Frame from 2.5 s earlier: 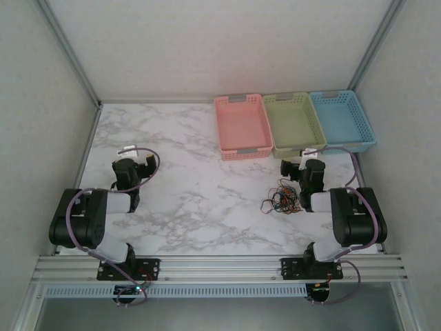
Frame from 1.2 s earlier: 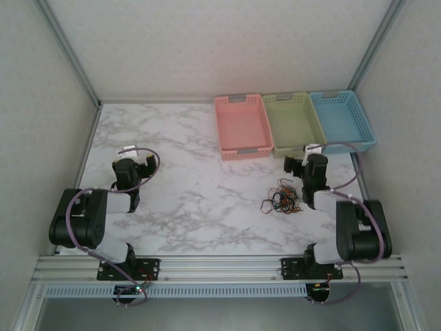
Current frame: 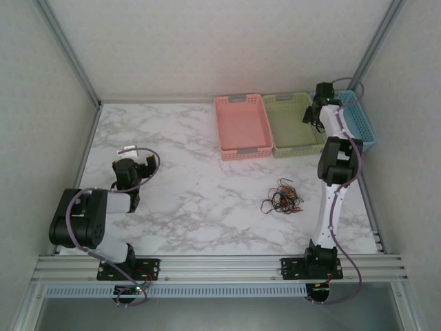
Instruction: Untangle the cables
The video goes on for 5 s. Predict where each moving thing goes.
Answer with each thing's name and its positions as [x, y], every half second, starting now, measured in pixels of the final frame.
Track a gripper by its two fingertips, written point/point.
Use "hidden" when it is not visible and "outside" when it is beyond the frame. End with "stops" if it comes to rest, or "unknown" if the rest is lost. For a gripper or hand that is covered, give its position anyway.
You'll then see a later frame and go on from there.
pink plastic basket: [243, 127] [234, 127] [224, 128] [218, 128] [208, 127] [195, 125] [184, 125] stops
green plastic basket: [294, 124] [285, 122] [277, 119] [270, 127] [260, 129] [247, 126] [237, 125] stops
blue plastic basket: [342, 121] [334, 123] [327, 126] [321, 131] [311, 131] [297, 126] [286, 123] stops
robot's left gripper: [122, 160]/[146, 155] [122, 160]/[146, 155] [122, 160]/[146, 155] [122, 160]/[146, 155] [122, 160]/[146, 155] [122, 160]/[146, 155] [122, 160]/[146, 155] [122, 160]/[146, 155] [122, 160]/[146, 155] [116, 158]/[141, 151] [109, 149]/[132, 135]
robot's right gripper: [308, 118]/[321, 122] [309, 120]/[312, 121] [297, 121]/[299, 121] [290, 126]/[291, 126] [283, 131]/[284, 131] [265, 125]/[266, 125] [256, 123]/[257, 124] [247, 123]/[258, 124] [256, 104]/[272, 105] [270, 131]/[294, 133] [278, 169]/[298, 176]

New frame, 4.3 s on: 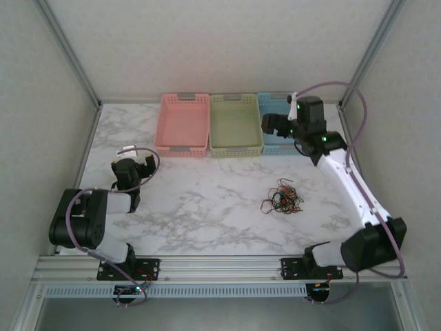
tangled bundle of coloured cables: [283, 199] [283, 199] [283, 199] [283, 199] [283, 199] [283, 199] [283, 199] [267, 196] [225, 196] [207, 197] [208, 196]
robot's left gripper: [121, 161]/[145, 155] [105, 158]/[128, 143] [115, 167]/[139, 157] [115, 180]/[141, 172] [114, 181]/[139, 171] [113, 181]/[139, 171] [114, 181]/[139, 172] [121, 180]/[143, 173] [139, 177]/[157, 171] [163, 193]/[178, 187] [174, 192]/[191, 187]
robot's right gripper: [265, 118]/[288, 120] [278, 149]/[301, 155] [277, 185]/[295, 191] [274, 185]/[291, 190] [275, 182]/[287, 184] [273, 185]/[282, 185] [274, 185]/[283, 185] [269, 183]/[269, 183] [223, 176]/[223, 176] [222, 191]/[222, 191] [223, 191]/[223, 191]

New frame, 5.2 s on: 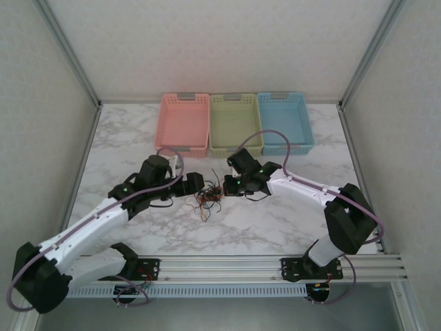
tangled bundle of coloured cables: [208, 197] [208, 197] [207, 197] [206, 197] [196, 186] [185, 190] [179, 191] [185, 190] [192, 190] [196, 189] [193, 193]
robot's left gripper: [184, 182]/[201, 178] [204, 172]/[220, 169] [211, 176]/[222, 175] [210, 173]/[211, 173] [177, 168]/[177, 168] [157, 173]/[157, 173] [144, 176]/[144, 176] [137, 178]/[137, 178] [129, 178]/[129, 178] [118, 177]/[119, 177] [105, 177]/[105, 177]
robot's right gripper: [223, 190]/[223, 190] [225, 192]/[225, 192] [226, 192]/[226, 192] [229, 189]/[229, 189] [250, 185]/[250, 185] [270, 184]/[270, 184] [297, 185]/[297, 185] [310, 185]/[310, 185] [321, 188]/[321, 188] [329, 192]/[329, 192] [329, 194]/[329, 194]

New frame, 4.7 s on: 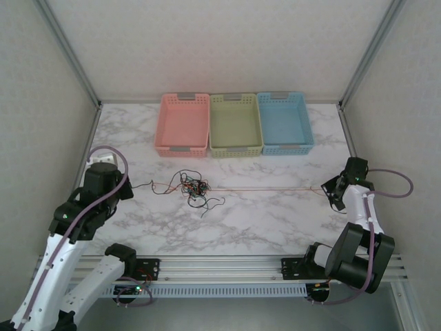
tangled bundle of coloured cables: [197, 189] [191, 195] [185, 201] [183, 204] [183, 205] [183, 205] [183, 205] [183, 205] [198, 198] [221, 190] [224, 191]
robot's left gripper: [114, 178]/[115, 178] [95, 174]/[95, 174] [124, 175]/[124, 175] [129, 175]/[129, 175] [129, 175]/[129, 175] [129, 176]/[129, 176] [129, 176]/[129, 176] [129, 176]/[129, 176] [120, 175]/[121, 175] [105, 178]/[105, 178] [93, 184]/[93, 184]
robot's right gripper: [329, 192]/[329, 192] [329, 194]/[329, 194] [310, 185]/[314, 190] [280, 174]/[292, 180] [235, 187]/[245, 187] [215, 199]/[224, 200] [216, 202]/[224, 203] [222, 203]/[222, 203] [250, 185]/[250, 185] [297, 186]/[297, 186] [307, 189]/[307, 189]

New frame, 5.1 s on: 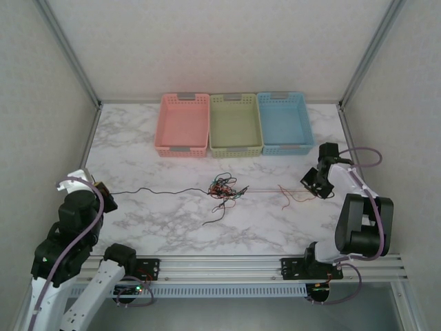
tangled bundle of coloured cables: [224, 192] [219, 193] [214, 195] [210, 196] stops
robot's left gripper: [92, 185]/[92, 185] [60, 181]/[60, 181] [54, 178]/[54, 178] [101, 171]/[101, 171] [117, 176]/[117, 176] stops
robot's right gripper: [308, 188]/[308, 188] [320, 185]/[320, 185] [320, 189]/[320, 189] [303, 181]/[304, 182] [284, 177]/[296, 183] [265, 172]/[277, 176] [233, 184]/[245, 182] [230, 192]/[239, 189] [230, 196]/[236, 194] [225, 194]/[234, 191] [226, 201]/[235, 197]

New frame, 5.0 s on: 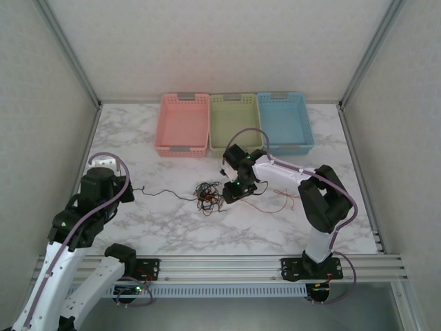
tangled bundle of coloured cables: [210, 197] [210, 197] [210, 197] [212, 197] [227, 188] [212, 192] [146, 219] [141, 221] [225, 201] [259, 212] [260, 213]
robot's left gripper: [119, 178]/[119, 178] [120, 178]/[120, 178] [120, 178]/[120, 178] [120, 178]/[120, 178] [103, 180]/[104, 180] [78, 178]/[79, 178] [1, 190]/[1, 190] [118, 149]/[118, 149] [168, 115]/[168, 115] [168, 160]/[168, 160] [154, 171]/[154, 171]
robot's right gripper: [226, 201]/[234, 197] [224, 203]/[233, 199] [227, 202]/[230, 201] [230, 201]/[230, 201] [246, 183]/[246, 183] [270, 179]/[270, 179] [300, 182]/[300, 182] [279, 171]/[279, 171] [243, 165]/[253, 165] [245, 176]/[256, 177] [254, 175]/[267, 175]

